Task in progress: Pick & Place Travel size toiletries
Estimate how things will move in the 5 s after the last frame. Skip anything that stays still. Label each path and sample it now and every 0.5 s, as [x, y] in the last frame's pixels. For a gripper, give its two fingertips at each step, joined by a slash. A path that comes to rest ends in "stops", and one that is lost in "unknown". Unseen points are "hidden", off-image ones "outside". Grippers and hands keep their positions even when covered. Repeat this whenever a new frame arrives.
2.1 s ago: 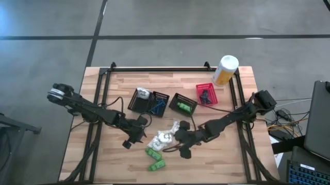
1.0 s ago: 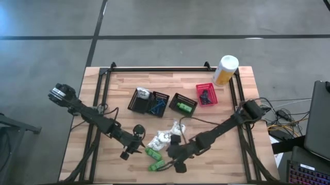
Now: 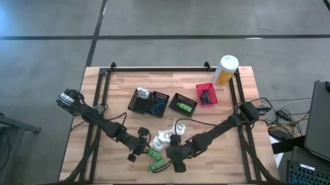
small green bottle: [154, 154] [154, 154] [154, 155] [154, 154] [154, 154] [154, 153] [152, 150] [145, 146] [141, 145] stops
robot's left gripper: [151, 148]/[149, 153] [151, 147]/[147, 157] [151, 151]/[147, 160] [153, 151]/[148, 160] [154, 150]/[150, 157] [154, 149]/[151, 155] [150, 147]/[148, 153] [148, 139]/[147, 143] [142, 133]/[142, 136] [139, 136]/[138, 146] [138, 136]/[138, 146]
robot's right gripper: [169, 161]/[168, 151] [169, 161]/[168, 149] [168, 159]/[168, 148] [168, 158]/[167, 148] [168, 157]/[167, 149] [168, 157]/[167, 149] [167, 156]/[167, 148] [169, 146]/[170, 138] [175, 137]/[177, 130] stops

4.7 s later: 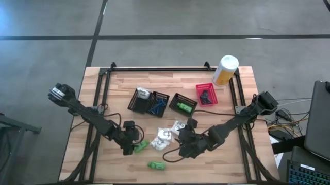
small green bottle: [141, 146] [141, 146] [140, 146] [139, 146] [138, 145] [137, 144] [140, 143] [144, 142] [148, 140] [152, 137] [154, 136]
robot's left gripper: [138, 136]/[138, 147] [137, 137]/[138, 147] [139, 139]/[141, 148] [139, 139]/[142, 148] [138, 137]/[140, 147] [134, 135]/[134, 145] [134, 137]/[134, 143] [138, 136]/[138, 142] [145, 134]/[145, 140] [149, 132]/[149, 138] [151, 129]/[152, 136]
robot's right gripper: [175, 138]/[177, 131] [175, 138]/[177, 131] [175, 138]/[178, 130] [175, 138]/[178, 129] [175, 138]/[178, 129] [175, 138]/[178, 129] [175, 137]/[178, 130] [175, 138]/[178, 129] [169, 140]/[173, 130] [162, 142]/[165, 131] [160, 143]/[162, 131]

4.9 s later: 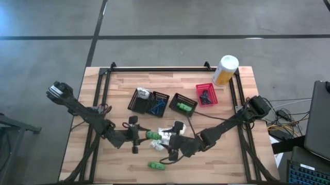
small green bottle: [154, 136] [155, 136] [156, 135] [156, 134] [156, 133] [157, 131] [161, 126] [173, 110] [180, 102] [183, 104] [185, 106]
robot's left gripper: [151, 130]/[151, 137] [152, 130]/[153, 137] [153, 130]/[153, 137] [153, 129]/[153, 136] [153, 129]/[153, 136] [151, 128]/[152, 135] [148, 127]/[149, 134] [144, 126]/[145, 133] stops
robot's right gripper: [160, 143]/[162, 132] [157, 143]/[160, 129] [156, 141]/[158, 128] [155, 139]/[158, 128] [156, 137]/[158, 130] [157, 135]/[159, 128] [160, 129]/[163, 123] [175, 110]/[179, 106] [178, 103]/[182, 99] [179, 106]/[183, 102] [178, 109]/[184, 103]

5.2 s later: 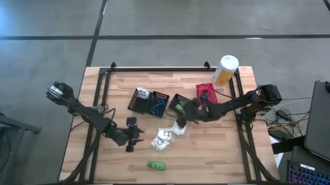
robot's left gripper: [144, 133]/[144, 140] [144, 141]/[143, 148] [147, 148]/[145, 156] [147, 149]/[143, 161] [149, 153]/[146, 165] [151, 153]/[149, 165] [153, 152]/[151, 165] [154, 152]/[152, 164] [156, 156]/[154, 169] stops
robot's right gripper: [176, 113]/[181, 107] [165, 141]/[167, 132] [162, 142]/[165, 134] stops

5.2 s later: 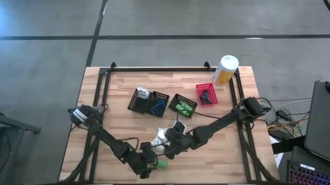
small green bottle: [159, 164] [160, 164] [160, 164] [159, 164] [158, 160] [156, 153] stops
robot's left gripper: [157, 157]/[157, 169] [157, 157]/[157, 167] [158, 160]/[157, 168] [158, 161]/[157, 167] [156, 156]/[155, 162] [153, 148]/[153, 154] stops
robot's right gripper: [161, 144]/[166, 133] [161, 144]/[166, 134] [162, 143]/[166, 134] [162, 144]/[166, 135] [165, 149]/[168, 141] [163, 150]/[166, 139] [162, 155]/[163, 144] [160, 156]/[160, 147] stops

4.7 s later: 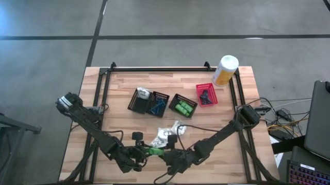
small green bottle: [155, 152] [155, 150] [155, 148] [159, 137] [161, 126] [170, 120] [177, 107] [180, 103] [182, 105] stops
robot's left gripper: [152, 147]/[153, 154] [153, 145]/[153, 155] [147, 141]/[147, 152] [137, 127]/[137, 139] [135, 126]/[136, 138] [135, 126]/[136, 138] [136, 126]/[136, 138] [136, 130]/[133, 143] [134, 130]/[132, 143] stops
robot's right gripper: [159, 155]/[159, 148] [158, 155]/[159, 148] [158, 153]/[160, 147] [162, 141]/[164, 135] [163, 130]/[166, 125] [172, 125]/[176, 120] [178, 110]/[182, 106] [181, 108]/[185, 105] [181, 109]/[186, 104] [178, 113]/[183, 107] [175, 128]/[180, 122]

